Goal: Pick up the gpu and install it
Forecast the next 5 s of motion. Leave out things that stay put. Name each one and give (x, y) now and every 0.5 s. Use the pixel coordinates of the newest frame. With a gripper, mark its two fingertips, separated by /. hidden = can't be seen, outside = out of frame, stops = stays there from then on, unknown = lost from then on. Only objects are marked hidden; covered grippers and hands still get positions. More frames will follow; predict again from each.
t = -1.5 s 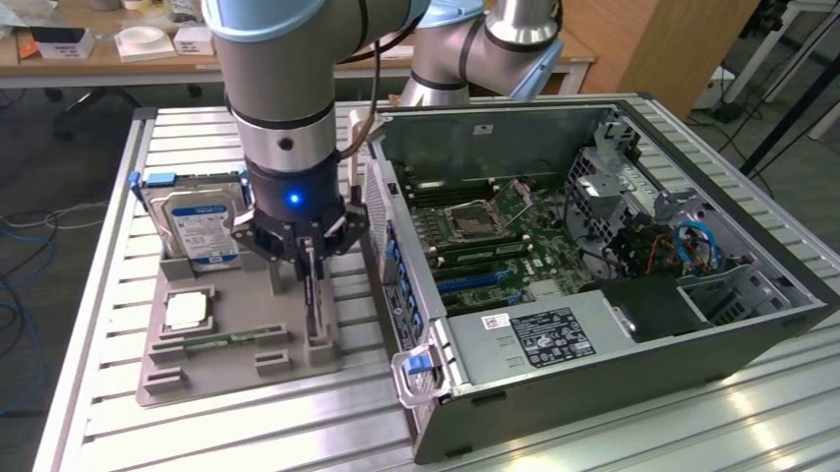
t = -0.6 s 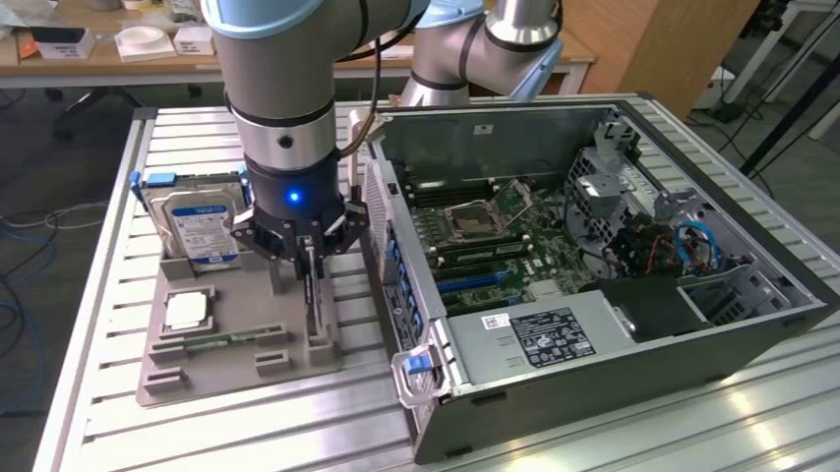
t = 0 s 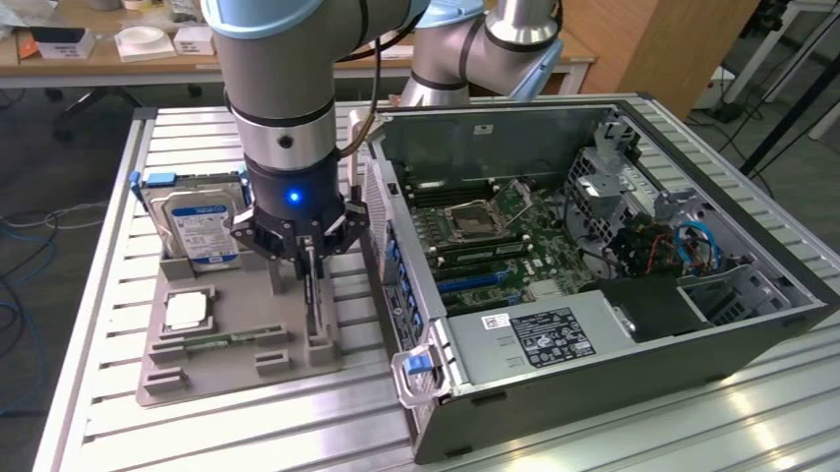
graphics card: (314, 287) (313, 286) (312, 283) (311, 279) (310, 273) (309, 269) (308, 264) (307, 260) (307, 256) stops
gripper: (318, 274)/(303, 276) (318, 274)/(303, 275) (317, 270)/(302, 272) (317, 266)/(302, 268) (317, 261)/(301, 263) (316, 257)/(300, 258) (316, 253)/(300, 254) (315, 249)/(299, 251) (315, 246)/(299, 247) stops

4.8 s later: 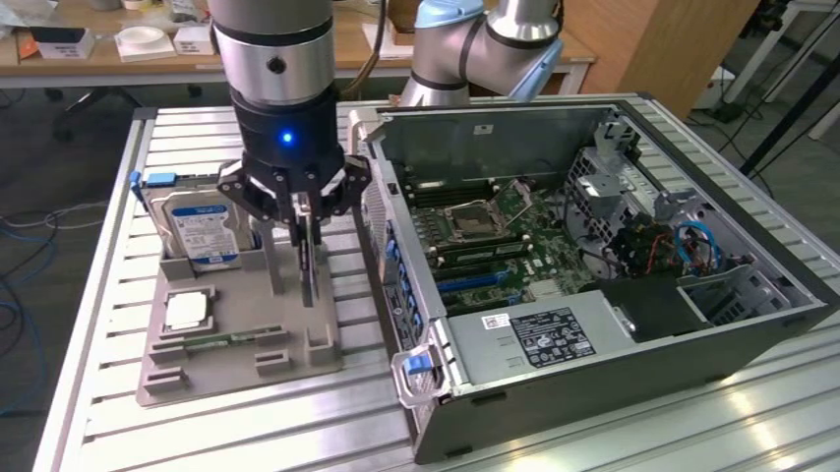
graphics card: (307, 252) (307, 249) (307, 246) (306, 242) (306, 237) (305, 232) (304, 228) (304, 228) (304, 228) stops
gripper: (315, 240)/(298, 242) (314, 238)/(298, 239) (314, 234)/(297, 236) (314, 230)/(297, 232) (313, 226)/(296, 228) (313, 222)/(296, 223) (313, 219)/(295, 220) stops

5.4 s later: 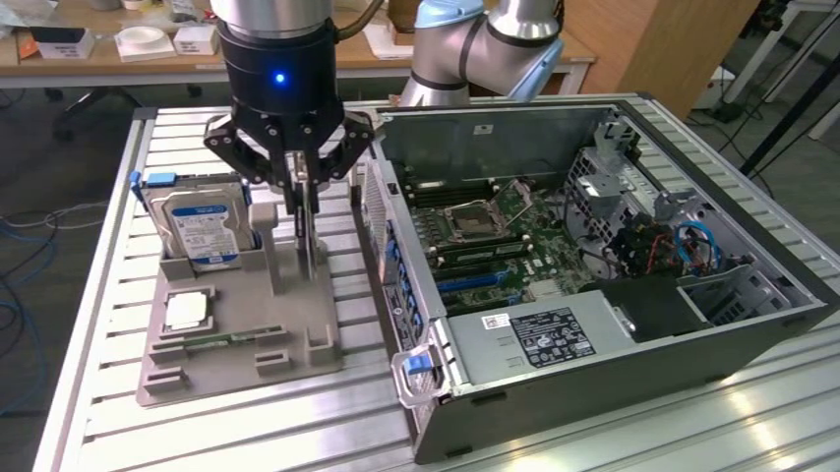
graphics card: (304, 218) (303, 213) (303, 208) (303, 202) (302, 196) (302, 190) (301, 182) (301, 178) stops
gripper: (312, 209)/(294, 211) (311, 205)/(294, 207) (311, 201)/(293, 202) (311, 196)/(292, 197) (310, 189)/(291, 190) (309, 183)/(291, 184) (309, 175)/(290, 176) (308, 170)/(289, 171) (308, 169)/(289, 170) (311, 169)/(292, 170) (315, 169)/(296, 170)

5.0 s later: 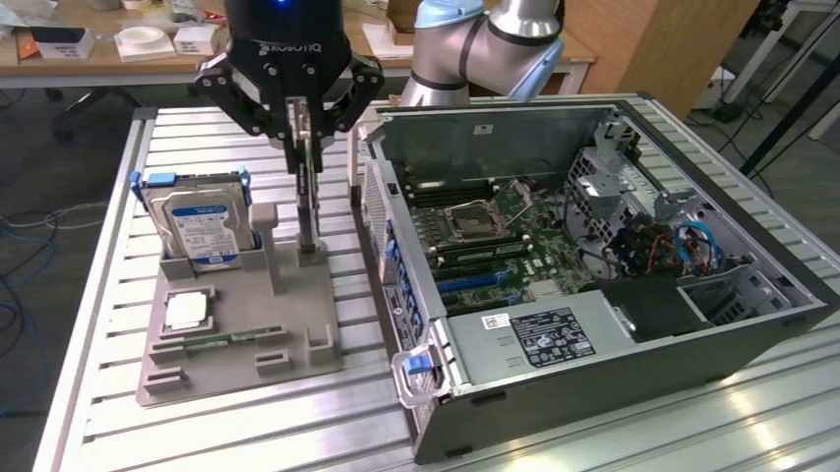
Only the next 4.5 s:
graphics card: (306, 174) (309, 174) (311, 174) (314, 173) (316, 173) (319, 173) (320, 173) (322, 173) stops
gripper: (315, 169)/(296, 170) (319, 169)/(299, 170) (321, 168)/(302, 169) (323, 168)/(304, 169) (325, 168)/(306, 169) (327, 168)/(308, 169) (328, 168)/(309, 169) (331, 168)/(312, 169) stops

